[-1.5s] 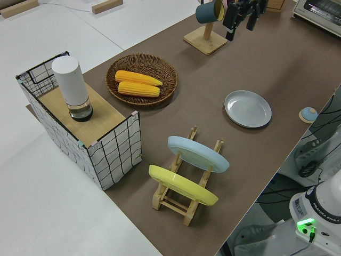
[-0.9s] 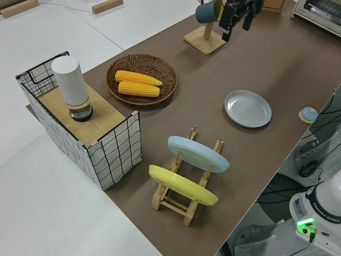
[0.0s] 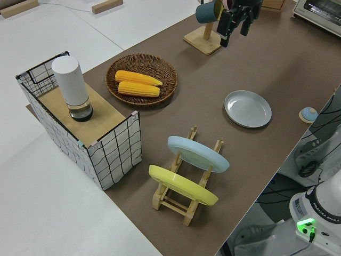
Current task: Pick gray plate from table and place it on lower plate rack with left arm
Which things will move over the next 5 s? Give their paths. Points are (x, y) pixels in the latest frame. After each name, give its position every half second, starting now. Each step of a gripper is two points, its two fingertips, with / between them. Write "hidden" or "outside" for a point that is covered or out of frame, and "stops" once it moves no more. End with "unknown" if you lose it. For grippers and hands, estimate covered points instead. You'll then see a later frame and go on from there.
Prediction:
black robot gripper: (224, 46)/(244, 35) (222, 57)/(241, 45) (220, 67)/(239, 54) (223, 82)/(240, 69) (228, 102)/(245, 88) (231, 115)/(247, 101) (232, 123)/(247, 109) (231, 127)/(246, 113) (229, 128)/(244, 115) (229, 129)/(241, 118) (232, 127)/(238, 121)

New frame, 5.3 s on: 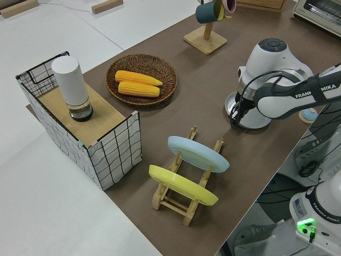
gray plate: (248, 110) (249, 105) (249, 101) (253, 88) (257, 76) (259, 66) (261, 57) (259, 58) (249, 80) (239, 99) (231, 112)
black robot gripper: (234, 126)/(237, 123) (235, 119)/(238, 116) (236, 112)/(239, 109) (240, 99)/(242, 96) (244, 86)/(246, 82) (246, 74)/(249, 70) (249, 61)/(251, 58) (248, 59)/(250, 55) (239, 75)/(241, 72) (230, 90)/(233, 86) (222, 100)/(225, 96)

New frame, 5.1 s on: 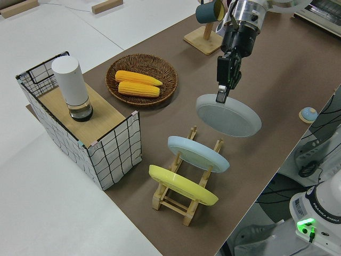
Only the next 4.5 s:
gray plate: (229, 115) (226, 119) (223, 123) (220, 126) (216, 128) (212, 129) (209, 130) stops
black robot gripper: (220, 102)/(223, 99) (218, 106)/(221, 103) (216, 110)/(219, 107) (215, 114)/(217, 111) (213, 117)/(216, 114) (211, 119)/(215, 117) (209, 118)/(215, 117) (213, 95)/(220, 94) (217, 72)/(224, 71) (231, 47)/(243, 39)

